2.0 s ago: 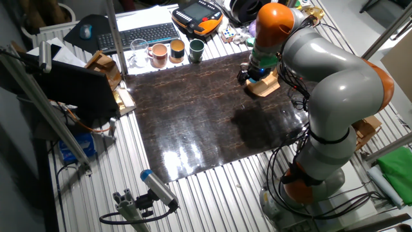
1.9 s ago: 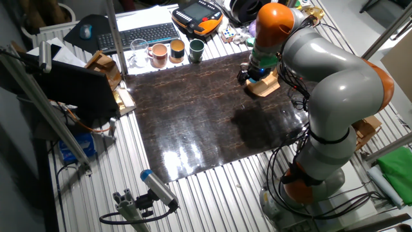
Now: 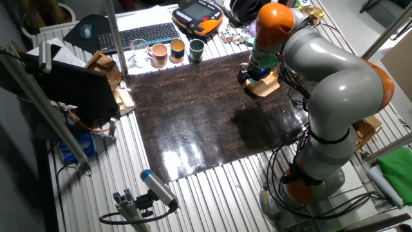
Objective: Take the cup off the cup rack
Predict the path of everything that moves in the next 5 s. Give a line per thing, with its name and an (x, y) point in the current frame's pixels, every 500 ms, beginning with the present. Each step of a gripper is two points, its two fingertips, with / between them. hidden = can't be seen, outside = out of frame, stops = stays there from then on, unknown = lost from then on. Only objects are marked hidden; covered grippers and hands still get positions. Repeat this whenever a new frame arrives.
gripper: (240, 84)/(256, 79) (240, 84)/(256, 79) (240, 84)/(256, 79) (242, 83)/(254, 81) (246, 83)/(250, 82) (248, 82)/(248, 82) (248, 80)/(248, 80) (249, 79)/(249, 79) stops

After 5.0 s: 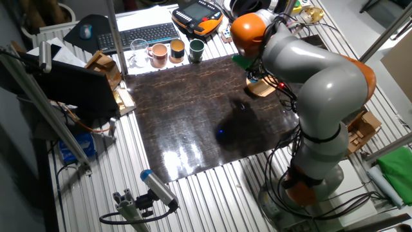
gripper: (250, 77)/(250, 77) (249, 77)/(249, 77) (249, 77)/(249, 77) (248, 77)/(248, 77) (247, 77)/(247, 77) (245, 76)/(245, 76) (245, 76)/(245, 76) (245, 76)/(245, 76) (244, 75)/(244, 75) (242, 74)/(242, 74) (241, 71)/(244, 75)

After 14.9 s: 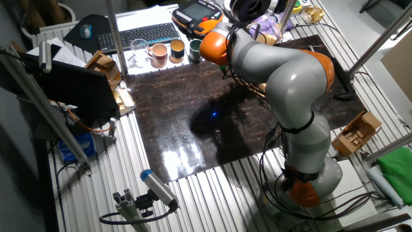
blue and yellow cup: hidden hidden hidden hidden hidden hidden (239, 76) (233, 80) (229, 82) (225, 86) (222, 89)
gripper: (245, 66)/(245, 66) (246, 65)/(246, 66) (245, 64)/(246, 65) (245, 64)/(245, 65) (244, 64)/(244, 65) (242, 64)/(242, 65) (235, 67)/(235, 68) (227, 73)/(227, 73) (221, 76)/(221, 76) (218, 80)/(218, 80) (216, 81)/(216, 82)

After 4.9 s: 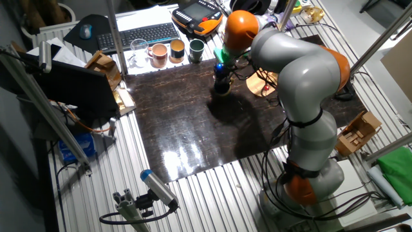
gripper: (216, 81)/(216, 82) (215, 82)/(216, 82) (215, 83)/(215, 84) (214, 84)/(214, 85) (214, 84)/(214, 85) (213, 84)/(214, 86) (214, 82)/(215, 86) (218, 77)/(220, 82) (226, 75)/(228, 78) (235, 75)/(235, 76) (238, 79)/(238, 79)

